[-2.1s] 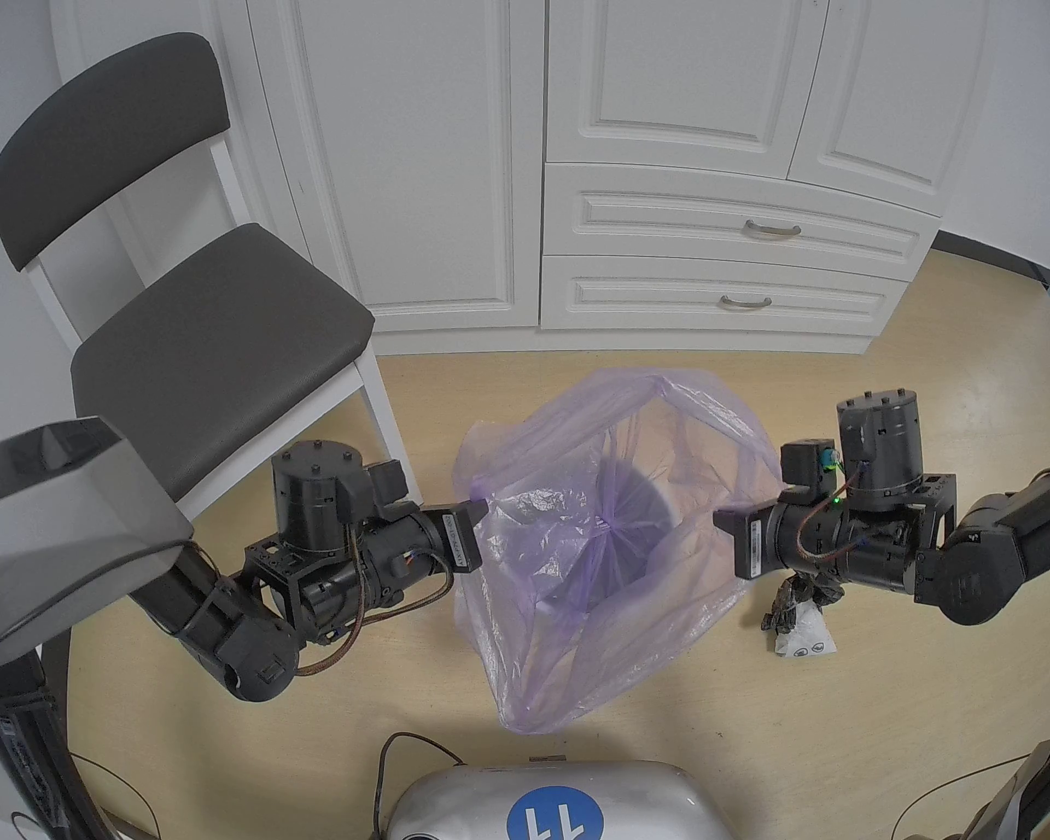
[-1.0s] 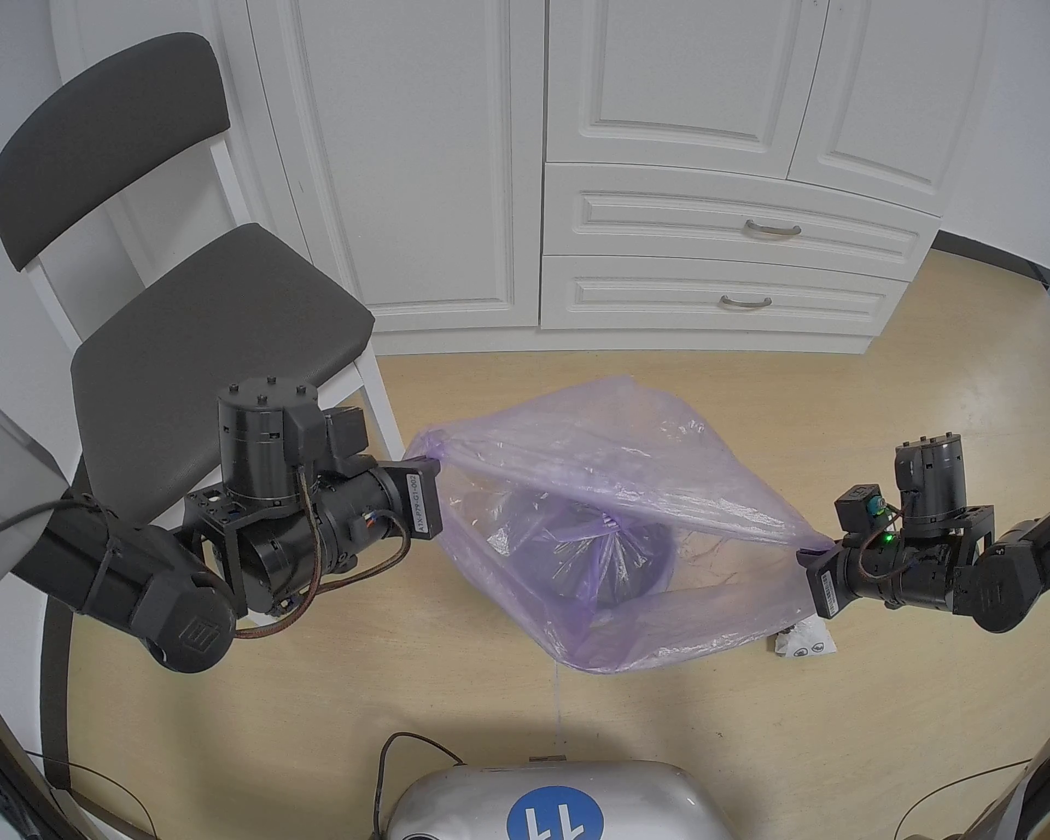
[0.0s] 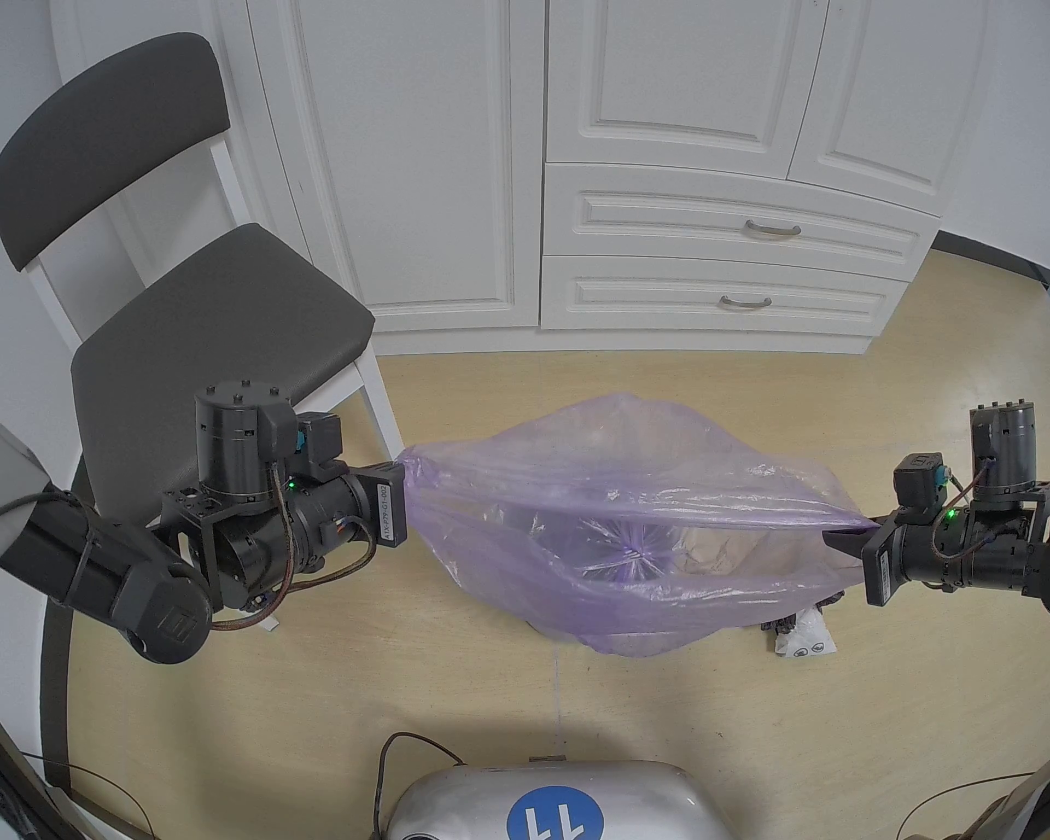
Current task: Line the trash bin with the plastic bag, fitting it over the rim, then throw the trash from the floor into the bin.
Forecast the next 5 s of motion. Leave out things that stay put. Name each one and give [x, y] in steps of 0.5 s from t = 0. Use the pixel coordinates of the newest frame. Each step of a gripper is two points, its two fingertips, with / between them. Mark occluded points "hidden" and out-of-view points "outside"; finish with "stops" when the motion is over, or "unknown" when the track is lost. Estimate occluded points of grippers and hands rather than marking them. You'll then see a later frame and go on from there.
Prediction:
translucent purple plastic bag: [627, 525] [630, 521] [613, 555] [606, 571] [604, 542] [593, 523] [559, 542] [548, 531] [546, 527] [547, 541] [547, 545]
robot's left gripper: [397, 475]/[401, 475] [486, 469]/[491, 471] [567, 532]/[573, 533] [559, 524]/[565, 525] [524, 453]/[529, 452] [493, 383]/[498, 382] [464, 423]/[468, 422] [442, 386]/[446, 385] [494, 385]/[498, 384] [498, 419]/[502, 418] [495, 414]/[499, 413]
robot's right gripper: [827, 537]/[830, 534] [779, 492]/[783, 489] [692, 528]/[696, 525] [706, 556]/[710, 554] [733, 557]/[736, 555] [720, 591]/[723, 588] [609, 640]/[613, 637] [570, 652]/[573, 650] [581, 622]/[585, 620] [560, 660]/[571, 652] [536, 659]/[614, 608]

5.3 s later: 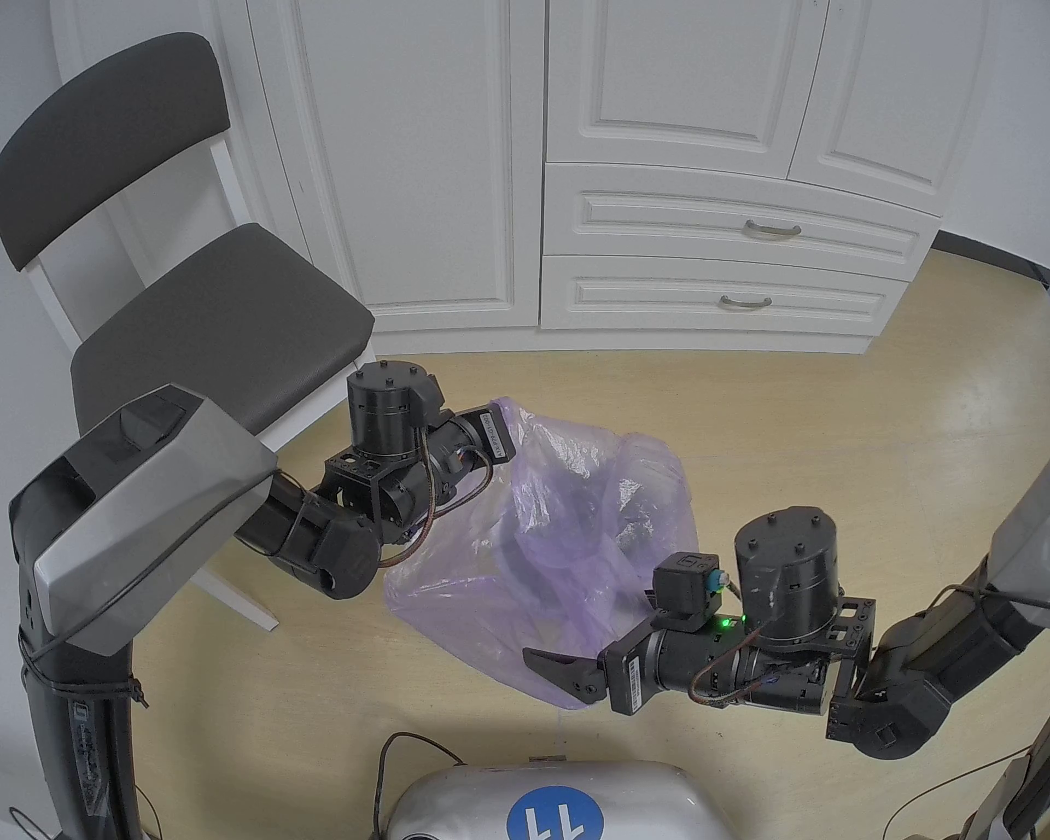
translucent purple plastic bag: [548, 548] [545, 530] [544, 510] [543, 512] [561, 544] [557, 542] [552, 542] [554, 547] [546, 557] [538, 567] [543, 570]
robot's left gripper: [493, 416]/[497, 415] [481, 406]/[485, 405] [482, 392]/[486, 391] [492, 393]/[496, 392] [475, 460]/[479, 459] [422, 469]/[426, 467] [420, 465]/[423, 464] [444, 469]/[447, 468] [444, 462]/[448, 461] [438, 456]/[442, 455] [459, 468]/[463, 468]
robot's right gripper: [529, 655]/[606, 602] [540, 624]/[622, 574] [575, 570]/[653, 536] [582, 543]/[652, 517] [610, 577]/[653, 559] [693, 561]/[715, 556] [700, 508]/[734, 510] [674, 437]/[677, 438] [606, 486]/[609, 488] [598, 538]/[601, 540] [596, 527]/[599, 529]

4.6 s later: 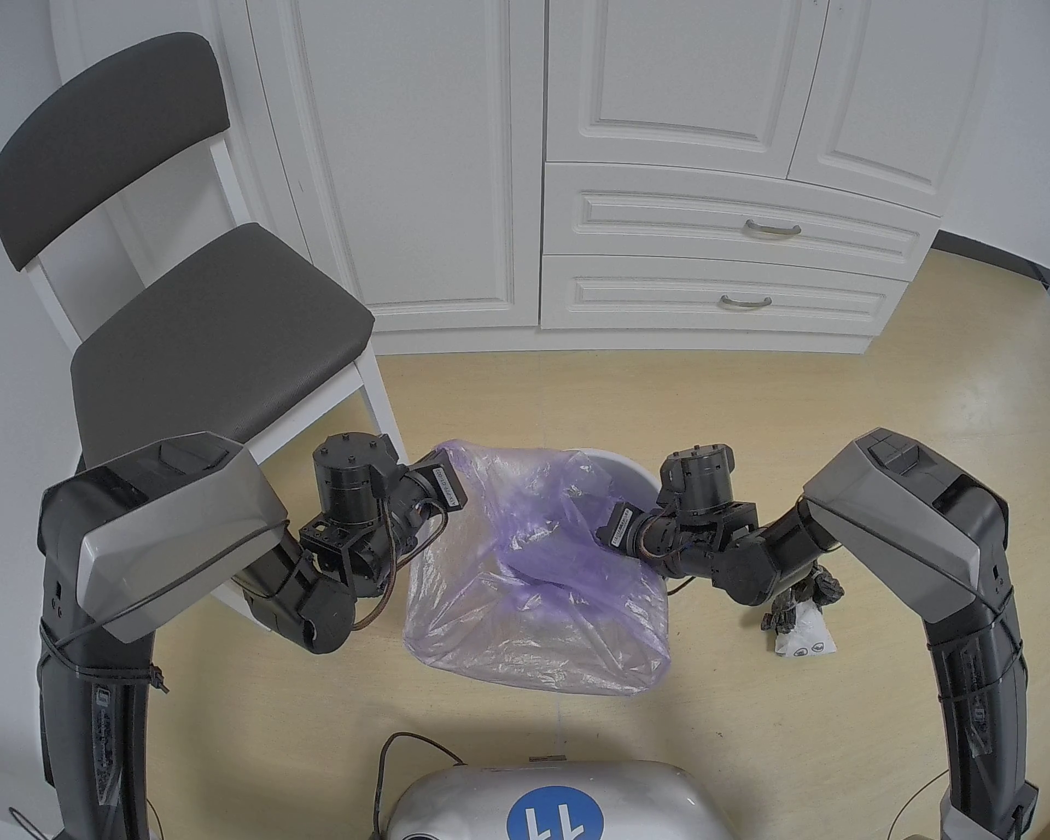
translucent purple plastic bag: [536, 569] [545, 571] [553, 566] [556, 566] [554, 567] [553, 568] [556, 564] [564, 556] [573, 549] [578, 548] [582, 562]
robot's left gripper: [441, 459]/[444, 458] [462, 470]/[465, 469] [476, 472]/[480, 471] [480, 470]/[484, 468] [478, 470]/[482, 469] [475, 468]/[479, 467] [474, 467]/[478, 465] [474, 467]/[478, 466] [460, 462]/[463, 461] [448, 478]/[451, 477] [462, 488]/[466, 487]
robot's right gripper: [599, 535]/[602, 537] [598, 528]/[601, 529] [620, 497]/[623, 498] [636, 496]/[645, 497] [650, 552]/[713, 496] [642, 616]/[697, 545] [646, 608]/[702, 544] [677, 548]/[680, 545] [717, 526]/[720, 524] [734, 541]/[737, 538] [726, 568]/[729, 566]

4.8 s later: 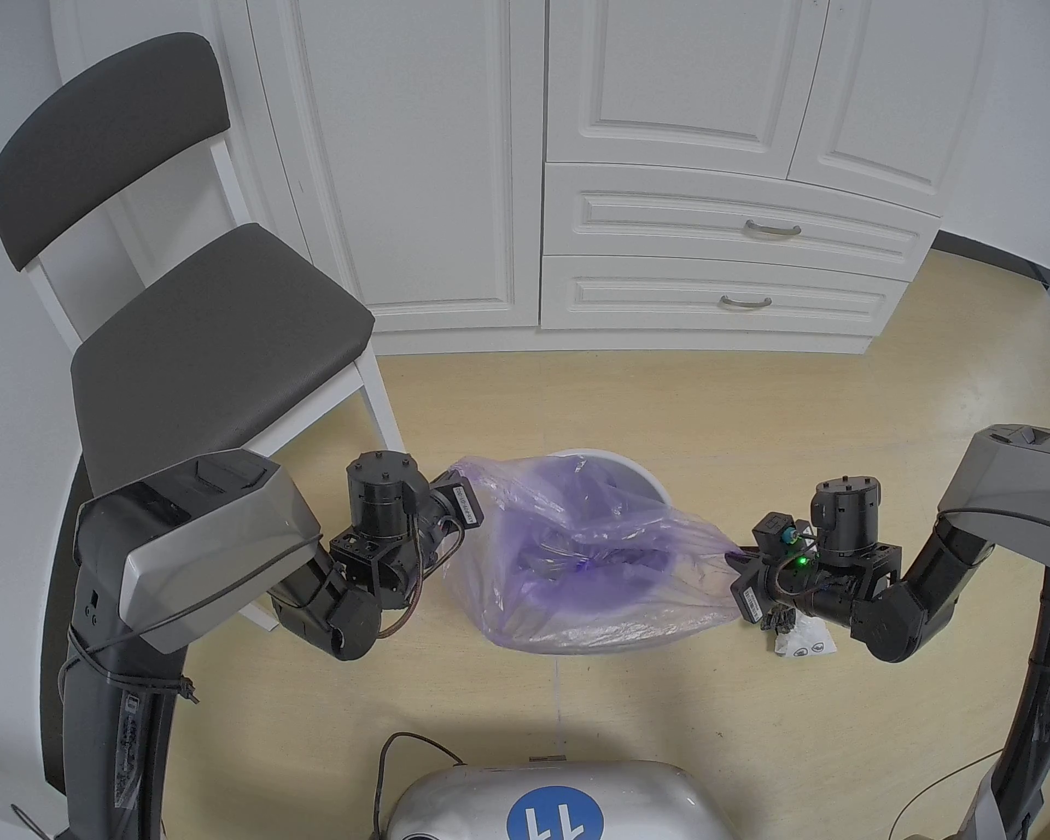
robot's left gripper: [452, 480]/[456, 479] [478, 496]/[482, 496] [484, 479]/[488, 479] [486, 458]/[490, 457] [482, 470]/[486, 469] [474, 471]/[477, 470] [471, 468]/[475, 467] [472, 468]/[476, 467] [475, 466]/[479, 465] [472, 457]/[475, 456] [444, 469]/[448, 467]
robot's right gripper: [731, 557]/[734, 554] [721, 573]/[724, 570] [722, 569]/[724, 566] [726, 549]/[729, 546] [725, 560]/[728, 557] [735, 555]/[738, 553] [738, 554]/[741, 552] [737, 559]/[740, 557] [721, 573]/[755, 544] [713, 581]/[768, 534] [716, 594]/[770, 547]

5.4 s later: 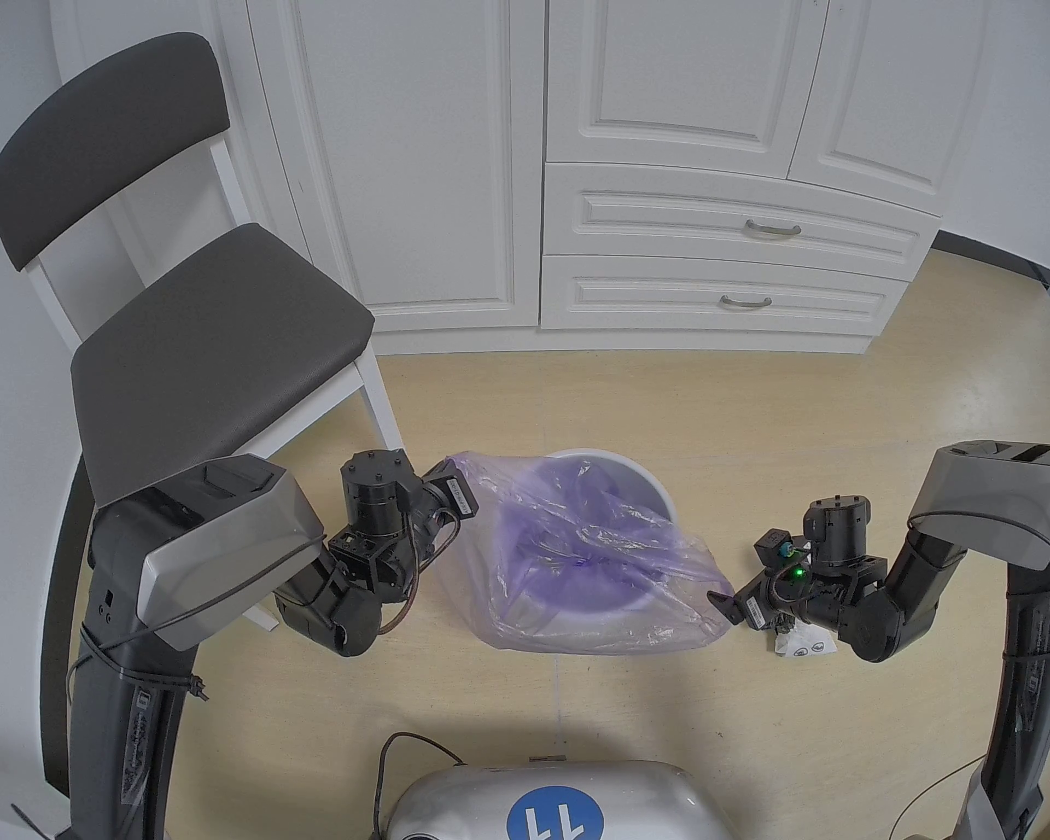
translucent purple plastic bag: [576, 558] [580, 562] [584, 566] [581, 567] [579, 568] [588, 552] [598, 532] stops
robot's left gripper: [448, 469]/[452, 468] [470, 474]/[474, 473] [432, 488]/[502, 472] [425, 486]/[497, 470] [420, 483]/[491, 467] [418, 477]/[489, 460] [416, 468]/[487, 450] [417, 465]/[489, 446] [417, 467]/[491, 451] [415, 460]/[493, 447] [421, 466]/[502, 460]
robot's right gripper: [713, 594]/[767, 546] [673, 571]/[733, 522] [620, 553]/[689, 508] [572, 550]/[631, 490] [562, 547]/[617, 491] [600, 451]/[603, 448] [621, 396]/[624, 394] [615, 424]/[645, 402] [593, 422]/[655, 381] [644, 477]/[716, 451] [674, 445]/[750, 440]

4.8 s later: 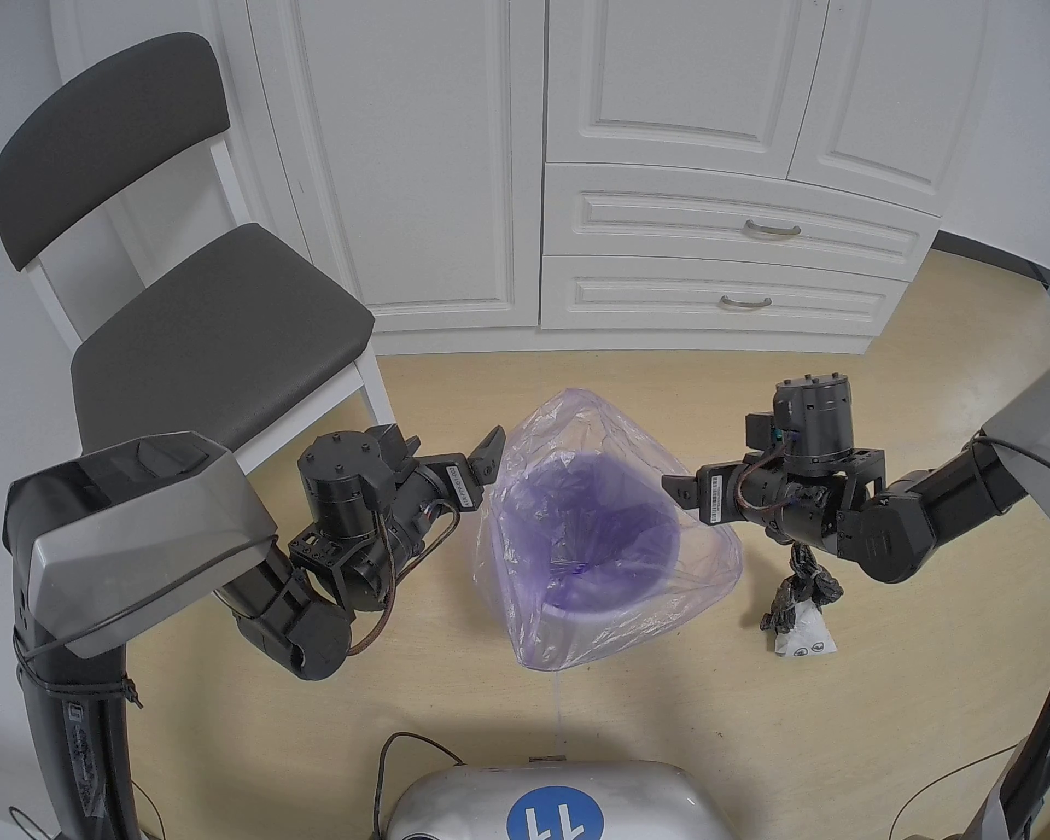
translucent purple plastic bag: [596, 533] [596, 533] [596, 533] [596, 533] [597, 531] [599, 523] [592, 536] [588, 545] [585, 542] [579, 544] [568, 553]
robot's left gripper: [419, 447]/[499, 437] [420, 481]/[502, 478] [420, 486]/[505, 484] [460, 480]/[541, 477] [453, 470]/[526, 458] [451, 455]/[519, 438] [444, 464]/[509, 447] [425, 486]/[489, 470] [410, 469]/[478, 453] [420, 461]/[495, 448] [435, 480]/[516, 473]
robot's right gripper: [668, 479]/[745, 469] [683, 459]/[759, 447] [698, 488]/[774, 477] [660, 487]/[731, 489] [677, 487]/[743, 494] [677, 462]/[734, 487] [668, 474]/[720, 505] [671, 486]/[722, 517] [683, 475]/[743, 496] [694, 551]/[759, 544] [641, 616]/[710, 600]

